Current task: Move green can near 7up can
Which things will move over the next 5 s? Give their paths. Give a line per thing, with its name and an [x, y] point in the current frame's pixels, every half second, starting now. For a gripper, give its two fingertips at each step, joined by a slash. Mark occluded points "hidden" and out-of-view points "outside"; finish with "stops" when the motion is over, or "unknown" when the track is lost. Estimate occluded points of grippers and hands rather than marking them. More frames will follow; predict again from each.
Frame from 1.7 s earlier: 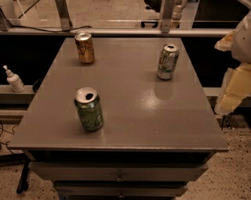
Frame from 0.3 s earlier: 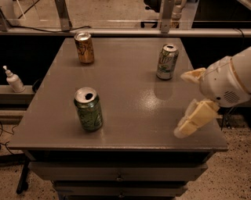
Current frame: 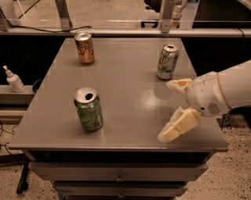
green soda can: [89, 109] [89, 109] [89, 109] [89, 109] [89, 109] [89, 109] [89, 109] [92, 105] [101, 94] [111, 82] [117, 75]
white robot gripper with yellow fingers: [167, 84]/[160, 139] [144, 82]/[133, 134] [137, 80]/[125, 132] [134, 81]/[122, 134] [124, 85]/[111, 140] [108, 90]/[94, 146] [97, 92]/[83, 142] [94, 91]/[80, 132] [102, 82]/[91, 116] [111, 74]/[102, 101] [118, 68]/[109, 94]

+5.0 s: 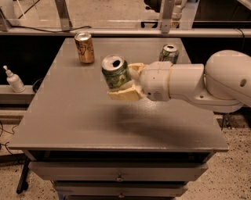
green soda can: [117, 75] [128, 71] [149, 62] [170, 55] [183, 56] [187, 62] [184, 66] [180, 68] [182, 67] [184, 68] [185, 72]
white robot gripper with yellow fingers: [118, 68]/[109, 94] [128, 64]/[119, 88] [149, 56]/[139, 78] [171, 50]/[160, 70] [184, 51]/[170, 67] [188, 57]/[174, 74] [185, 62]/[171, 77] [182, 64]/[167, 77] [184, 62]/[170, 76] [187, 61]/[170, 78] [192, 59]/[168, 86]

